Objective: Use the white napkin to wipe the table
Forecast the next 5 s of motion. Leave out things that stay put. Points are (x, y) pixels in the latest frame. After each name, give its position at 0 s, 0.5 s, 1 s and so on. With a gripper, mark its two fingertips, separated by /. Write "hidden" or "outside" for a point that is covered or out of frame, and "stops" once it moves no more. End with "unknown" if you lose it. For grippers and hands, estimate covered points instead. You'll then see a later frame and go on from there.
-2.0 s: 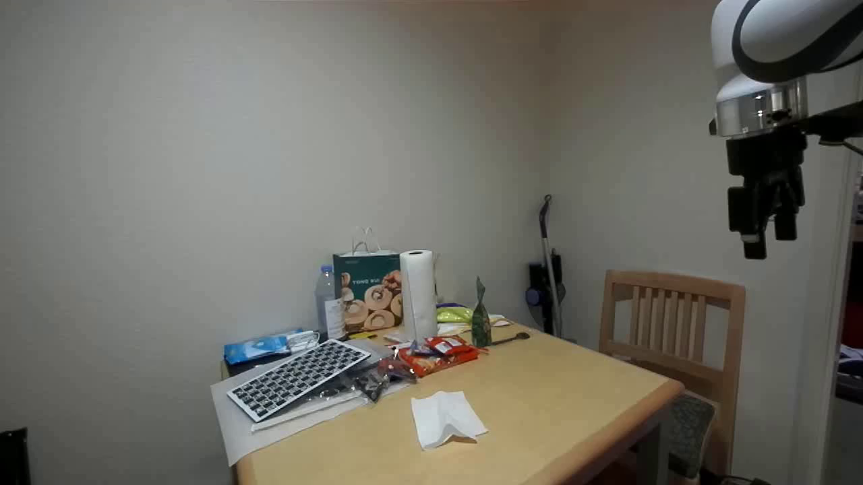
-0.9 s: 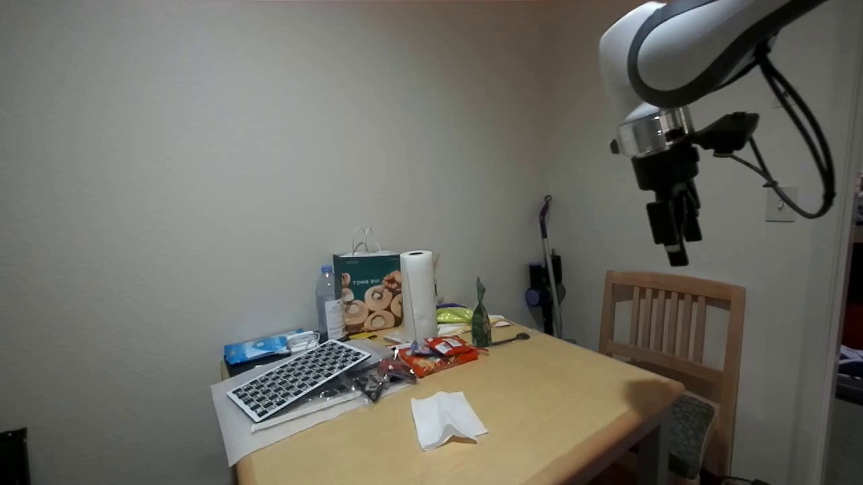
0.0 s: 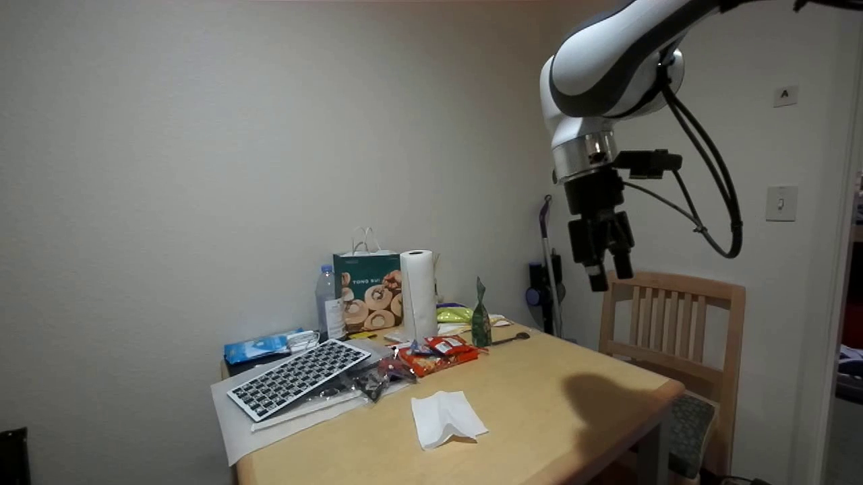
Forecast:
gripper: (626, 279)/(602, 292) (614, 288)/(586, 299) (574, 313)/(540, 331) (559, 327)/(525, 348) (532, 344)/(495, 362) (498, 357)/(458, 374) (493, 360)/(455, 377) (485, 371)/(448, 389) (465, 373)/(428, 389) (460, 376)/(422, 392) (466, 418)/(424, 428)

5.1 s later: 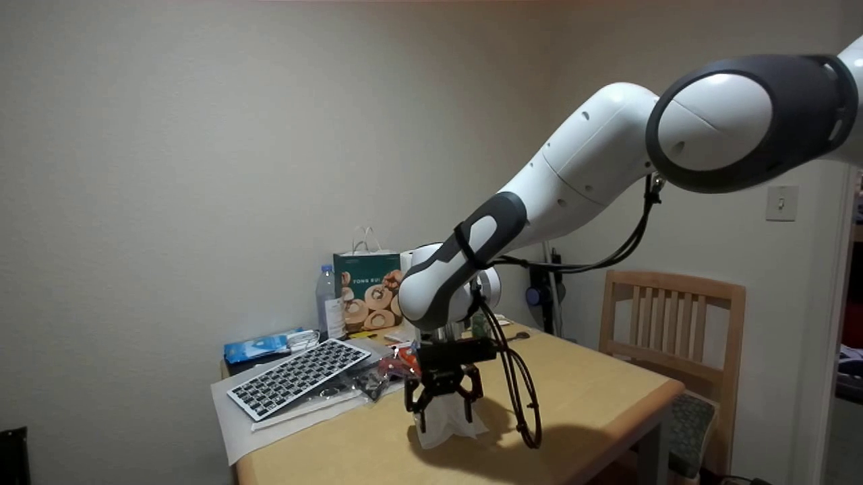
white napkin: (446, 418) (446, 418) (445, 419) (446, 421) (447, 434) (458, 449) (481, 437) (490, 435) (532, 416) (544, 410) (564, 394)
gripper: (468, 422)/(425, 431) (464, 434)/(440, 437) (453, 438)/(451, 438) (453, 442)/(452, 442) (454, 460)/(453, 460) (462, 473)/(462, 473) (487, 463)/(486, 463) (492, 459)/(491, 459) (531, 439)/(530, 439) (545, 432)/(544, 432) (564, 402)/(563, 402)

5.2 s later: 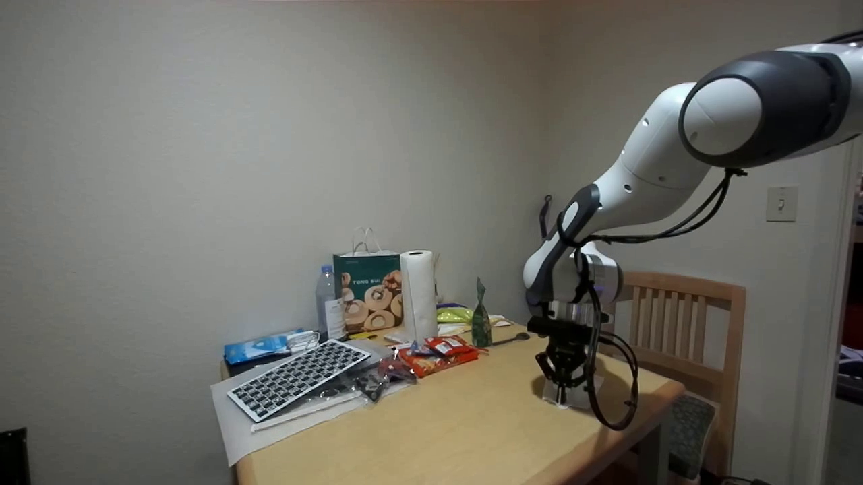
white napkin: (572, 388) (590, 377) (612, 368) (635, 363) (656, 369) (657, 378) (632, 380) (589, 383) (574, 392) (563, 400) (523, 423)
gripper: (562, 402)/(561, 402) (567, 393)/(566, 393) (602, 379)/(602, 379) (607, 375)/(606, 375) (634, 377)/(634, 376) (632, 387)/(632, 387) (602, 389)/(601, 389) (573, 392)/(573, 392) (553, 407)/(552, 407) (550, 411)/(550, 411) (517, 442)/(516, 442)

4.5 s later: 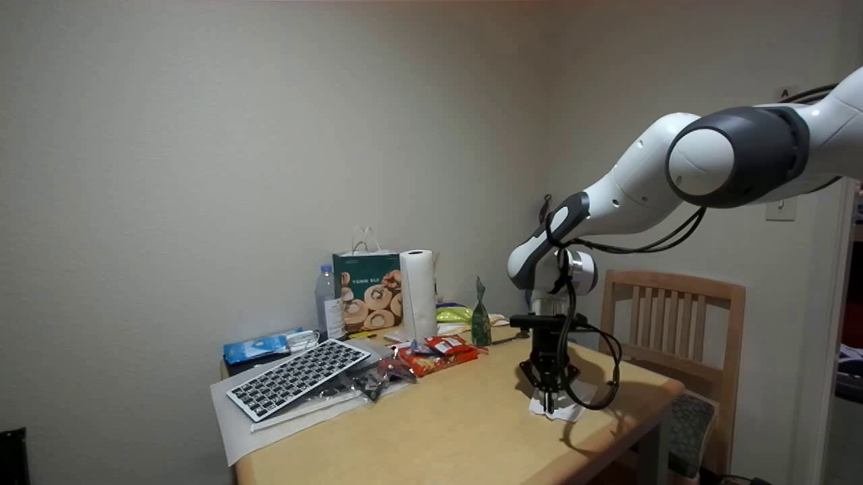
white napkin: (562, 400) (523, 423) (525, 422) (500, 437) (504, 442) (517, 460) (531, 452) (545, 443) (564, 430) (582, 416) (592, 408)
gripper: (550, 412)/(549, 412) (516, 443)/(515, 443) (517, 441)/(517, 441) (497, 458)/(496, 459) (502, 465)/(501, 465) outside (523, 473)/(522, 473) (546, 462)/(545, 462) (546, 448)/(545, 448) (564, 431)/(563, 430) (561, 419)/(561, 419)

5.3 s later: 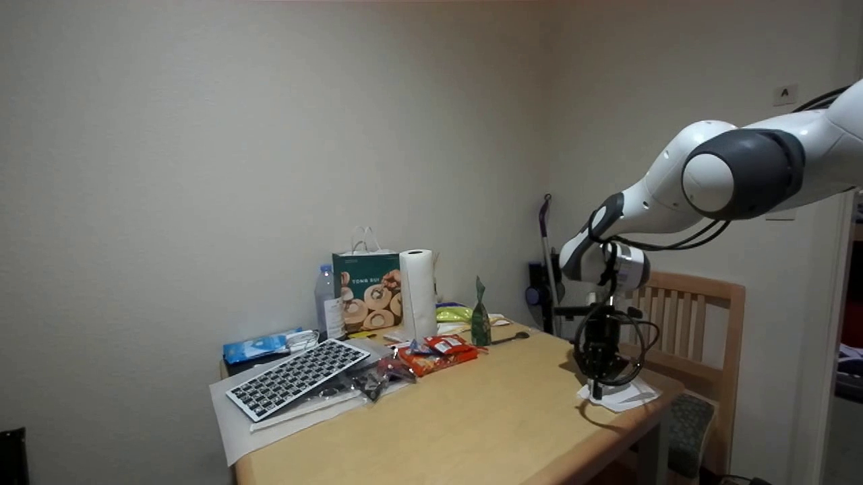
white napkin: (619, 392) (624, 388) (637, 373) (651, 370) (649, 375) (648, 380) (621, 385) (588, 389) (555, 394) (534, 399) (524, 410)
gripper: (597, 400)/(596, 400) (598, 396)/(597, 396) (620, 375)/(619, 375) (626, 374)/(625, 374) (646, 382)/(646, 382) (620, 386)/(619, 386) (601, 389)/(601, 389) (554, 396)/(554, 396) (541, 399)/(540, 398) (511, 408)/(510, 408) (504, 418)/(503, 418)

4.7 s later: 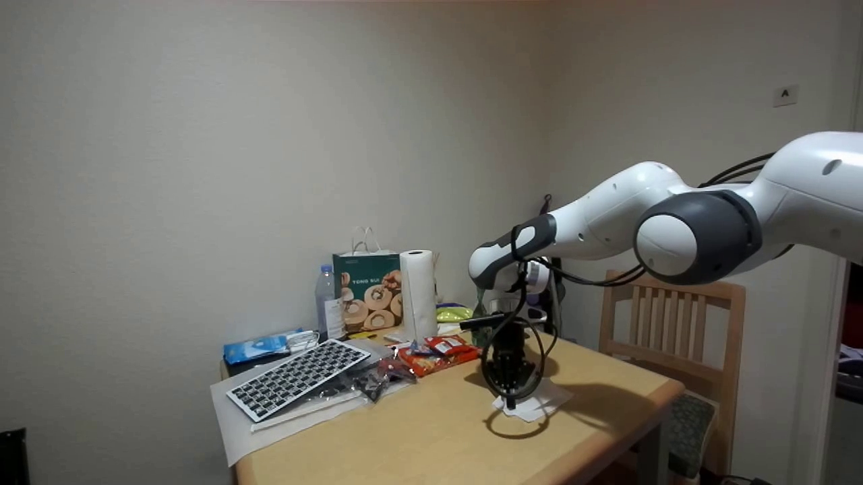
white napkin: (531, 400) (517, 418) (519, 411) (560, 388) (572, 377) (602, 368) (616, 365) (631, 370) (650, 378) (639, 384) (624, 390)
gripper: (511, 409)/(510, 409) (496, 430)/(495, 430) (498, 429)/(498, 429) (541, 400)/(541, 400) (543, 394)/(542, 394) (581, 377)/(581, 376) (582, 376)/(582, 376) (616, 374)/(616, 374) (618, 381)/(618, 381) (617, 387)/(617, 387) (606, 399)/(605, 399)

